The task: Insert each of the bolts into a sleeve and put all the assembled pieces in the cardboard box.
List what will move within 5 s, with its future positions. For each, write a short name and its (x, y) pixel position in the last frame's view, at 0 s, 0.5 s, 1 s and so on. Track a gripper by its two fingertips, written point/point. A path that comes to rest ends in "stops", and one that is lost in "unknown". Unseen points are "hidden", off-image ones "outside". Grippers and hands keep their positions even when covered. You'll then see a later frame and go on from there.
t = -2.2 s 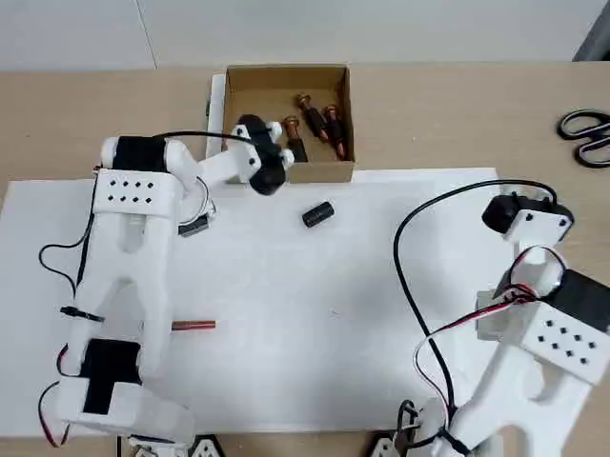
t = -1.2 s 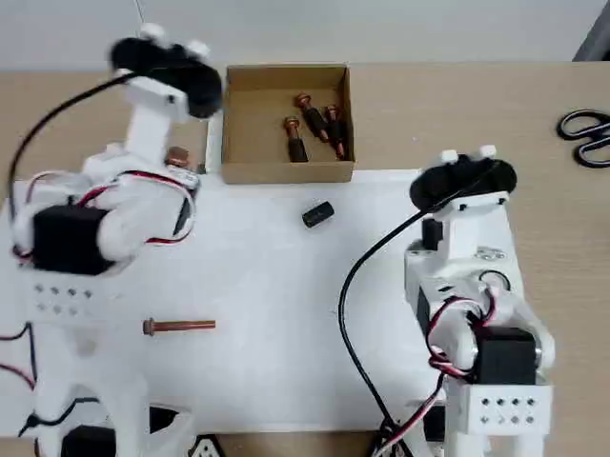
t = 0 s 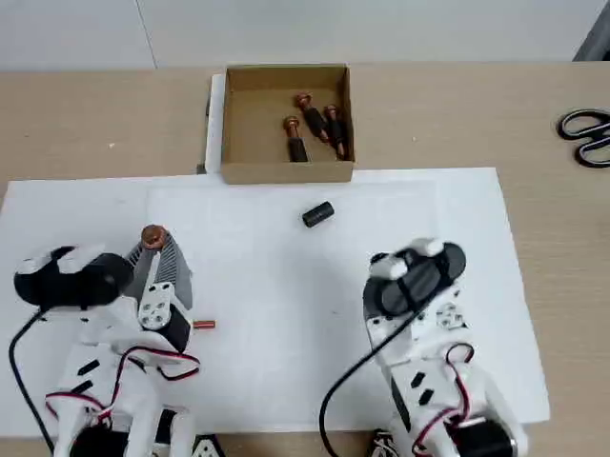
copper bolt: (163, 254) (182, 257) (200, 260) (214, 263) (226, 267) (237, 270) (240, 272) (253, 282) (269, 294) (274, 298) (282, 296)
black sleeve: (382, 266) (348, 265) (314, 265) (296, 276) (282, 290) (270, 300) (270, 298) (276, 291) (280, 291) (281, 294) (287, 291)
left gripper: (146, 239)/(168, 235) (162, 243)/(182, 238) (178, 247)/(197, 240) (190, 249)/(210, 242) (202, 252)/(221, 244) (212, 254)/(231, 246) (217, 256)/(237, 248) (232, 266)/(252, 260) (249, 279)/(270, 275) (254, 284)/(275, 280) (254, 282)/(282, 291)
right gripper: (371, 275)/(393, 261) (338, 275)/(358, 258) (305, 275)/(324, 256) (288, 285)/(305, 264) (274, 298)/(290, 276) (263, 308)/(277, 284) (263, 305)/(278, 282) (268, 298)/(283, 276) (271, 296)/(286, 273) stops

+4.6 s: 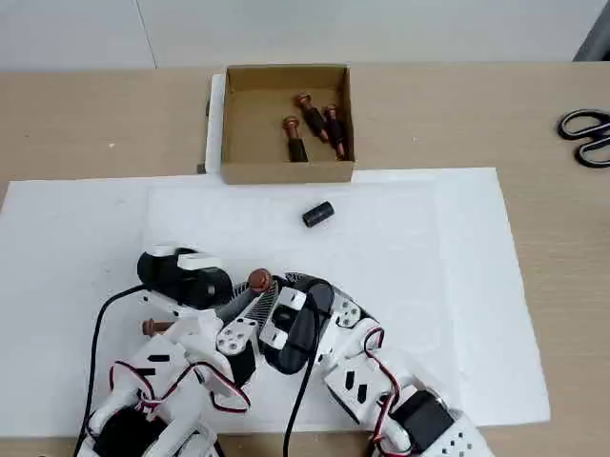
copper bolt: (274, 298) (283, 295) (297, 288) (318, 275) (363, 251) (364, 187) (364, 123) (348, 105) (321, 119) (311, 138) (309, 142)
black sleeve: (281, 294) (288, 291) (300, 284) (317, 273) (358, 256) (361, 190) (363, 124) hidden hidden (316, 149) (316, 149)
copper bolt with black sleeve: (296, 145) (296, 145) (296, 145) (296, 145) (296, 145) (296, 145) (296, 145) (296, 145) (296, 145) (277, 155) (273, 157)
left gripper: (254, 285)/(275, 281) (254, 282)/(284, 293) (240, 273)/(269, 290) (203, 255)/(219, 262) (160, 248)/(169, 248) (161, 256)/(170, 255) (162, 264)/(171, 263) (162, 270)/(172, 270) (162, 276)/(172, 276) stops
right gripper: (272, 297)/(287, 274) (274, 293)/(289, 269) (283, 287)/(299, 262) (303, 277)/(322, 254) (345, 262)/(368, 245) (348, 196)/(371, 184) (351, 129)/(374, 123) (337, 113)/(361, 106) (310, 129)/(336, 119) (321, 116)/(356, 111) (341, 145)/(371, 144)

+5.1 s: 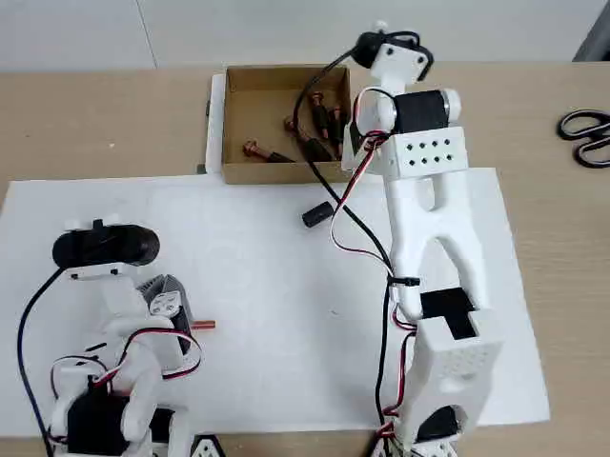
black sleeve: (318, 214) (318, 214) (318, 214) (318, 214) (318, 215) (317, 216) (316, 217) (304, 216) (299, 229) (299, 231) (305, 226)
right gripper: (345, 152)/(374, 152) (338, 187)/(368, 181) (324, 195)/(355, 194) (311, 204)/(342, 208) (304, 207)/(336, 214) (302, 207)/(334, 216) (301, 207)/(332, 218) (294, 207)/(323, 218) (288, 224)/(313, 229) (288, 226)/(312, 230) (294, 219)/(317, 225)

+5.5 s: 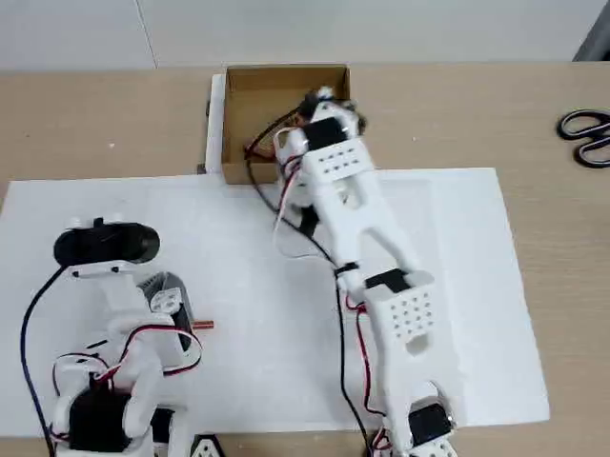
copper bolt: (178, 327) (178, 327) (178, 327) (178, 327) (178, 327) (178, 327) (178, 327) (172, 339) (178, 307) (186, 302) (184, 300)
black sleeve: (310, 220) (385, 175) (457, 246) (477, 290) (481, 309) (481, 310) (481, 310) (483, 306) stops
left gripper: (160, 272)/(170, 272) (143, 213)/(152, 212) (139, 169)/(152, 168) (112, 227)/(130, 226) (128, 285)/(136, 301) (148, 311)/(148, 336) (158, 314)/(151, 345) (160, 326)/(150, 343) (170, 294)/(158, 310) (189, 292)/(171, 298) (192, 294)/(174, 292)
right gripper: (299, 212)/(322, 219) (376, 167)/(398, 173) (448, 234)/(470, 244) (469, 276)/(491, 290) (474, 295)/(494, 310) (475, 296)/(495, 311) (475, 296)/(495, 311) (476, 291)/(496, 307) stops

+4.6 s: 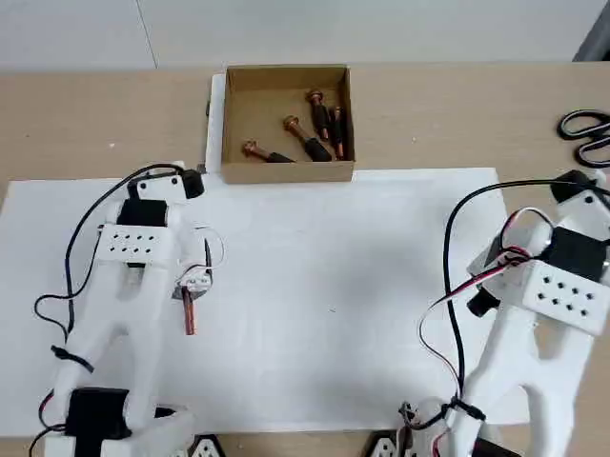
copper bolt: (188, 302) (183, 299) (183, 295) (188, 291) (189, 285) (191, 267) (190, 248) (181, 229) (173, 218) (174, 223) (194, 227)
black sleeve: (484, 301) (484, 301) (484, 301) (484, 301) (484, 300) (485, 299) (481, 297) (462, 289) (439, 281) hidden hidden
left gripper: (193, 293)/(174, 296) (192, 294)/(174, 291) (194, 288)/(177, 282) (201, 284)/(184, 276) (202, 284)/(185, 274) (203, 267)/(187, 259) (200, 248)/(188, 242) (180, 222)/(189, 220) (162, 209)/(189, 209) (154, 218)/(182, 212) (171, 221)/(198, 211)
right gripper: (477, 288)/(497, 303) (477, 288)/(497, 303) (477, 288)/(497, 303) (477, 288)/(497, 303) (477, 287)/(497, 302) (477, 286)/(497, 301) (473, 285)/(494, 298) (452, 285)/(474, 289) (427, 283)/(451, 279) (382, 286)/(404, 274) (340, 291)/(360, 274)

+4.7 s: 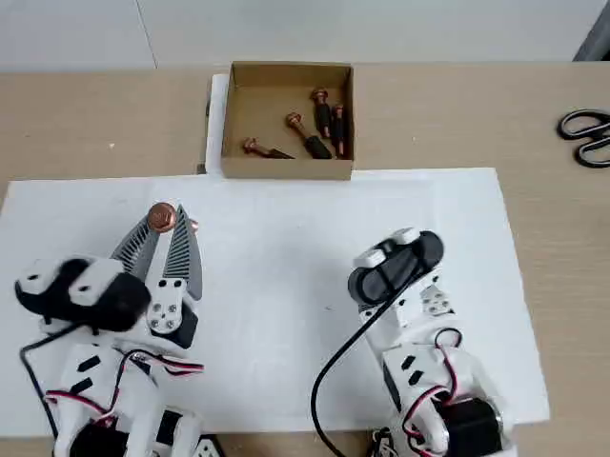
copper bolt: (174, 221) (207, 232) (241, 248) (262, 263) (267, 269) (275, 284) (288, 293) (294, 293) (292, 293) (311, 284) (340, 269)
black sleeve: hidden hidden (308, 282) (296, 284) (291, 287) hidden (295, 293) (294, 293) (292, 293) (310, 284) (338, 268)
left gripper: (152, 214)/(180, 205) (184, 225)/(210, 215) (218, 239)/(241, 229) (240, 252)/(262, 243) (246, 257)/(267, 249) (254, 272)/(277, 265) (260, 277)/(287, 285) (261, 272)/(297, 288) (247, 258)/(277, 267) (219, 250)/(229, 252) (202, 268)/(210, 270)
right gripper: (362, 290)/(383, 275) (326, 291)/(345, 273) (296, 291)/(315, 270) (282, 292)/(299, 269) (276, 292)/(292, 269) (274, 293)/(287, 270) (274, 293)/(288, 269) (274, 290)/(290, 265) (271, 289)/(288, 264) (291, 284)/(310, 261) (340, 239)/(362, 221)

